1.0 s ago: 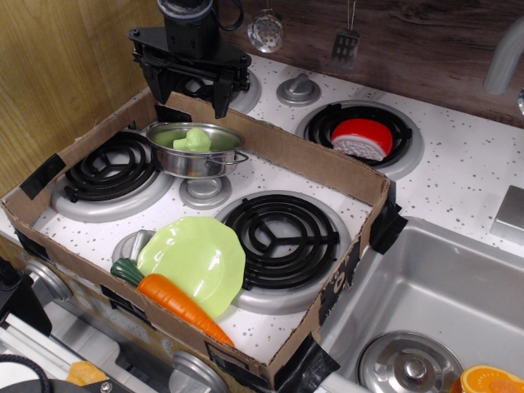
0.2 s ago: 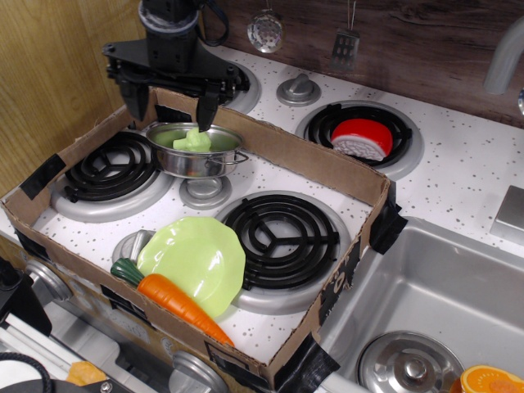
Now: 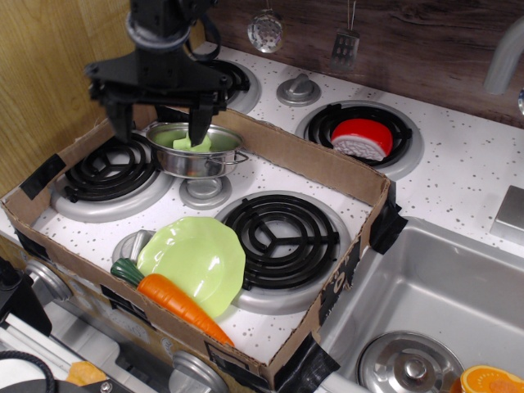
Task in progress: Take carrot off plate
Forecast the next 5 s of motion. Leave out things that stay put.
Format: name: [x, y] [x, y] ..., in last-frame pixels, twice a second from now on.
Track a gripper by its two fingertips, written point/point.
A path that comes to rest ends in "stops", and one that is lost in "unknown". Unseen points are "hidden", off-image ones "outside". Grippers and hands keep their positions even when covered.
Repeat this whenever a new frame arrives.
orange toy carrot: [172, 300] [172, 300] [172, 300] [172, 300] [175, 301] [182, 296] [178, 284] [198, 209] [294, 163] [318, 159] [314, 161]
light green plate: [192, 268] [192, 268] [192, 268] [192, 268] [193, 268] [200, 270] [201, 277] stops
black robot gripper: [124, 142]/[196, 146] [130, 212]/[195, 187] [147, 259]/[193, 215] [140, 281]/[185, 235] [146, 301]/[193, 259] [151, 301]/[189, 265] [148, 288]/[181, 260] [169, 214]/[202, 189] [264, 168]/[288, 142] [288, 161]/[311, 138] [287, 165]/[309, 142]

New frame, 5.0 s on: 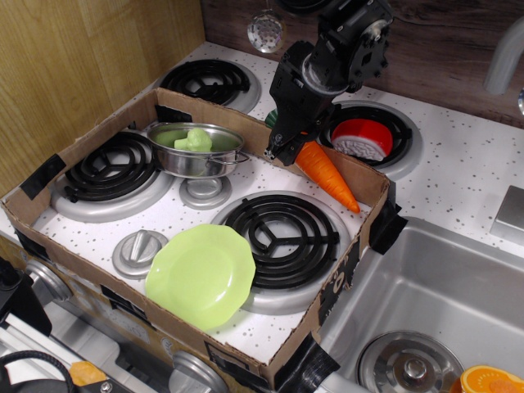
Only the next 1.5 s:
orange toy carrot: [314, 161] [298, 175] [303, 177] [303, 178]
black robot gripper: [287, 165]/[309, 142] [266, 169]/[295, 143] [254, 139]/[297, 111] [253, 138]/[296, 111]

